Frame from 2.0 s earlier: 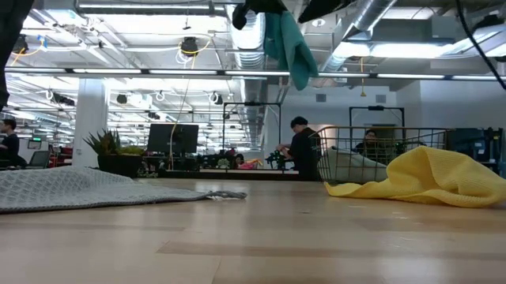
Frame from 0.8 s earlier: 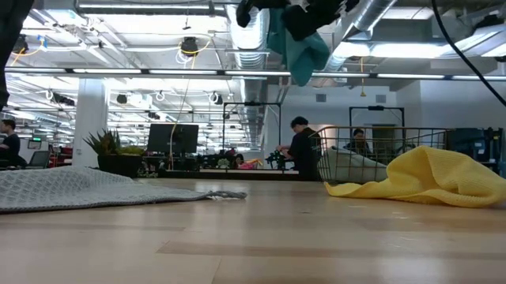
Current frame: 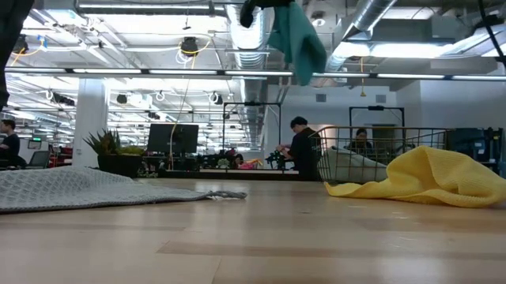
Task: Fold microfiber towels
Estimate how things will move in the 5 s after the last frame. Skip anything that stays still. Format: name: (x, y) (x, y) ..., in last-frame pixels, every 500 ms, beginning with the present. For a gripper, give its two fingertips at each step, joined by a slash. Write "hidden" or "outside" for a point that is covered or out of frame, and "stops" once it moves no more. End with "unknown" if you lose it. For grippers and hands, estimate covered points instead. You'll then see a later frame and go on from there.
teal microfiber towel: (298, 42) (304, 38) (306, 37) (309, 36) (310, 38) (312, 39) (321, 49) (342, 73) (359, 105) (370, 130) (362, 130)
robot's left gripper: (293, 3)/(293, 3) outside outside outside outside (295, 9)/(295, 9) (302, 13)/(302, 13) (325, 47)/(325, 47) (334, 87)/(334, 87) (322, 98)/(322, 98) (325, 94)/(325, 94)
robot's right gripper: outside (297, 5)/(311, 5) (297, 26)/(313, 22) (304, 31)/(320, 25) (310, 31)/(316, 29) (330, 14)/(330, 14) (344, 23)/(344, 23) (366, 52)/(366, 52) (378, 84)/(379, 84) (383, 104)/(383, 104) (374, 104)/(374, 104)

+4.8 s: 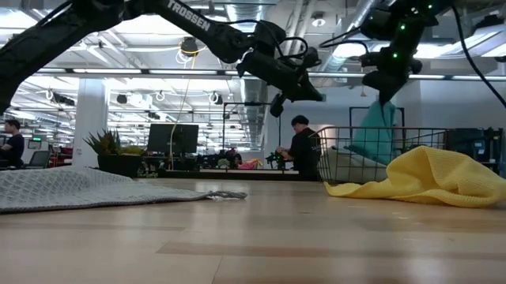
teal microfiber towel: (375, 135) (342, 122) (333, 128) (341, 133) (351, 141) (363, 144) (366, 145) (368, 145) stops
robot's left gripper: (323, 97)/(323, 97) (325, 90)/(325, 90) (320, 78)/(320, 78) (318, 78)/(318, 78) (319, 78)/(319, 78) (318, 80)/(318, 80) (318, 80)/(318, 80) (318, 80)/(318, 80) (319, 80)/(319, 80) (318, 80)/(318, 80) (292, 78)/(292, 78)
robot's right gripper: (381, 104)/(381, 104) (354, 94)/(354, 94) (336, 103)/(336, 103) (346, 112)/(346, 112) (363, 127)/(363, 127) (383, 133)/(383, 132) (385, 137)/(384, 137) (387, 137)/(386, 137) (381, 136)/(376, 135) (374, 123)/(368, 121) (347, 115)/(350, 116)

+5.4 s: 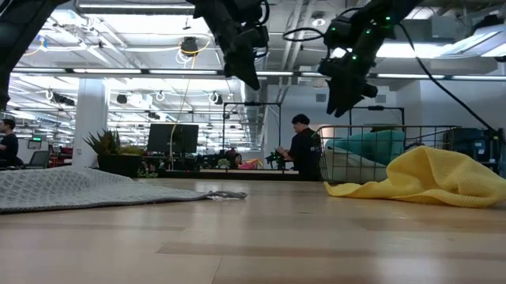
robot's left gripper: (258, 89)/(258, 89) (252, 93)/(252, 93) stops
robot's right gripper: (328, 113)/(336, 116) (329, 128)/(339, 127) (332, 144)/(340, 141) (336, 143)/(342, 139) (340, 144)/(344, 140) (335, 143)/(335, 142) (331, 144)/(331, 144) (332, 145)/(333, 145) (332, 136)/(332, 136) (345, 139)/(350, 142) (334, 150)/(338, 152)

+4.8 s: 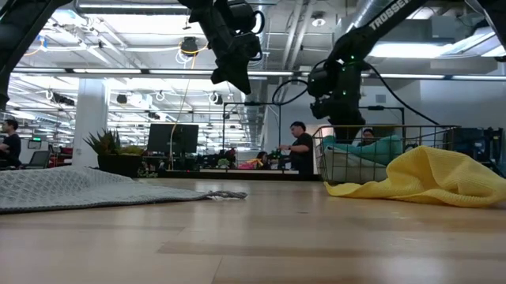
robot's left gripper: (249, 94)/(249, 94) (249, 94)/(249, 94) (248, 94)/(248, 94) (239, 82)/(239, 82) (261, 69)/(261, 69) (268, 61)/(268, 61) (258, 61)/(258, 61) (255, 61)/(255, 61) stops
robot's right gripper: (341, 151)/(345, 152) (328, 156)/(332, 157) (331, 124)/(336, 125) (366, 62)/(364, 68) (398, 33)/(395, 47) (409, 96)/(398, 103) (391, 144)/(379, 151) (422, 163)/(406, 174) (400, 168)/(387, 175) (421, 166)/(409, 178) (425, 174)/(423, 176)

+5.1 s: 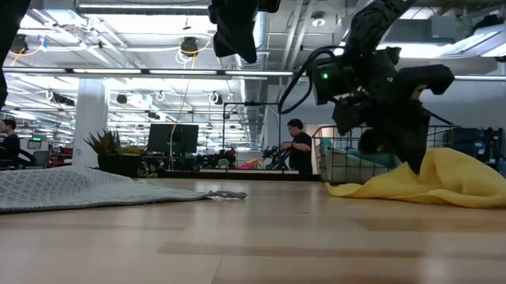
yellow microfiber towel: (436, 182) (395, 153) (379, 135) (380, 130) (380, 130) (382, 130) (383, 130) (361, 127) (321, 128) (272, 114) (255, 94)
robot's left gripper: (254, 62)/(254, 62) (230, 66)/(230, 66) (284, 46)/(284, 46) (294, 56)/(295, 54) (317, 100)/(318, 99) (330, 112)/(331, 113) (330, 121)/(330, 121) (298, 77)/(298, 77) (275, 57)/(275, 57) (262, 8)/(262, 8) outside
robot's right gripper: (420, 171)/(419, 172) (378, 102)/(378, 102) (373, 60)/(373, 61) (377, 57)/(376, 57) (377, 57)/(377, 57) (380, 58)/(380, 58) (385, 59)/(385, 60) (387, 58)/(385, 60) (386, 55)/(379, 63) (341, 24)/(332, 39) (267, 32)/(268, 42)

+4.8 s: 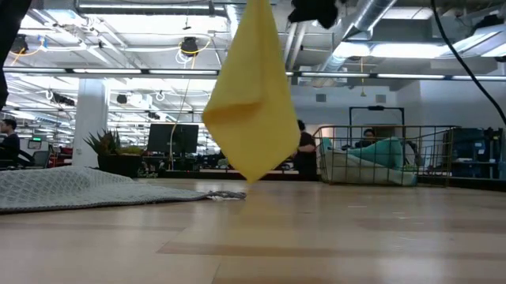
yellow microfiber towel: (252, 96) (257, 91) (253, 92) (247, 93) (253, 90) (266, 88) (267, 104) (260, 115) (261, 115) (262, 120) (261, 126)
robot's left gripper: outside outside outside outside (225, 8)/(225, 8) (225, 9)/(225, 9) (217, 37)/(217, 37) (208, 57)/(208, 57) (205, 57)/(205, 57) (188, 53)/(188, 53) (165, 58)/(165, 58)
robot's right gripper: (294, 5)/(290, 20) (252, 40)/(257, 49) (240, 72)/(244, 79) (237, 75)/(237, 77) (278, 81)/(278, 81) (325, 59)/(325, 59) (321, 63)/(321, 63) (308, 66)/(308, 66) (327, 70)/(327, 70) (355, 59)/(354, 59) (380, 81)/(379, 81)

